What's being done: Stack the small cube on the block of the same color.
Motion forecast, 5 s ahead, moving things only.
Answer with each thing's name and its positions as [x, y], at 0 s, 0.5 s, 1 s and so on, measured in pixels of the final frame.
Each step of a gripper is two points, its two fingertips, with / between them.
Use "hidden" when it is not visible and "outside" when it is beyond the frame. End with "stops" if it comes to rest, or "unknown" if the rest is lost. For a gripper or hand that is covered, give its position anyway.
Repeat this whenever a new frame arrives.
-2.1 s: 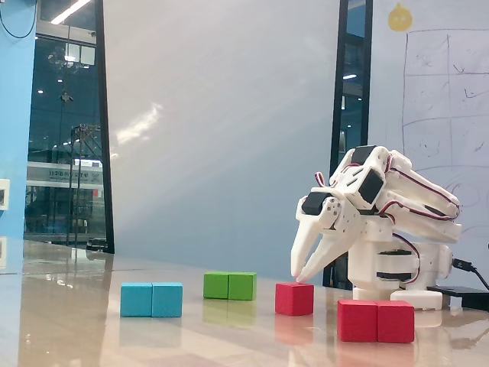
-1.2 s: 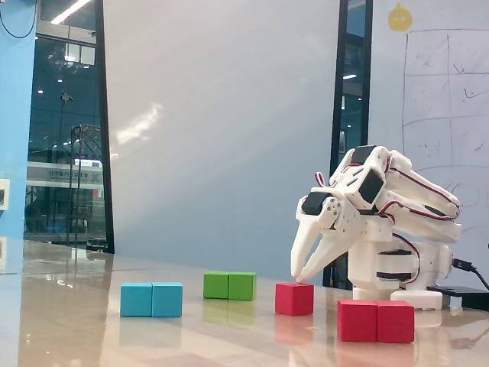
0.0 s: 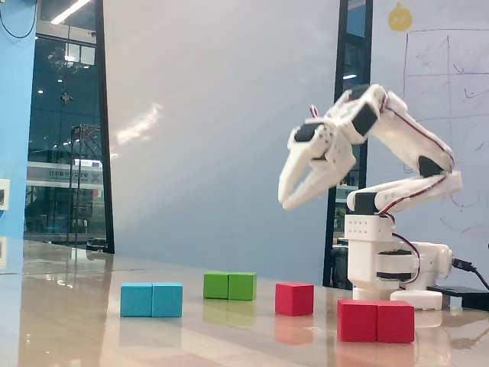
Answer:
gripper: [283, 203]/[283, 203] [270, 173]/[270, 173] [257, 179]/[257, 179] [283, 226]/[283, 226] [297, 236]/[297, 236] [300, 269]/[291, 271] [304, 279]/[295, 282] [300, 276]/[291, 278] [303, 280]/[290, 283] [305, 289]/[288, 293] [302, 295]/[284, 298]

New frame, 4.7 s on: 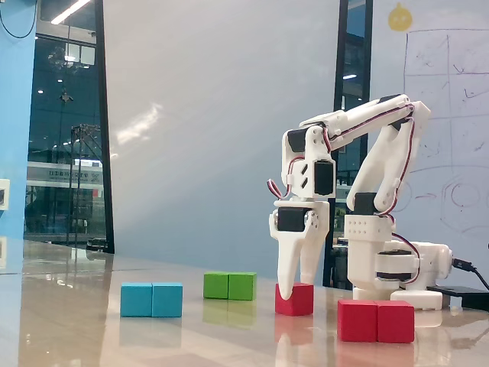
small red cube: [294, 299] [292, 299] [292, 299] [283, 275] [291, 230] [333, 211] [373, 218] [382, 237] [377, 256] [375, 273] [374, 277]
gripper: [304, 294]/[287, 298] [302, 295]/[289, 297] [301, 294]/[289, 296] [293, 275]/[281, 273] [300, 232]/[292, 225] [335, 212]/[336, 204] [377, 220]/[387, 213] [384, 239]/[395, 233] [378, 256]/[388, 251] [377, 274]/[388, 271] [377, 277]/[388, 275]

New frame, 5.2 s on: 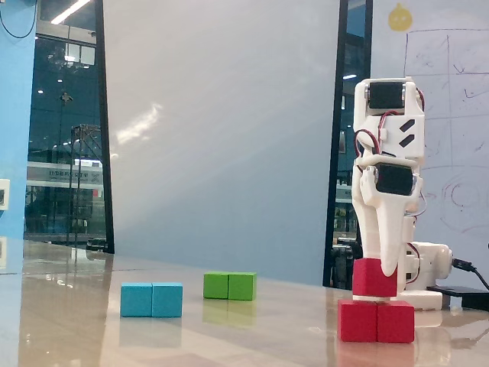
gripper: [377, 277]/[388, 275] [377, 277]/[389, 274] [377, 271]/[390, 268] [375, 244]/[387, 237] [305, 190]/[301, 170] [296, 208]/[294, 203] [280, 245]/[280, 245] [279, 269]/[279, 269] [289, 282]/[289, 282] [304, 294]/[304, 294] [304, 294]/[304, 294]

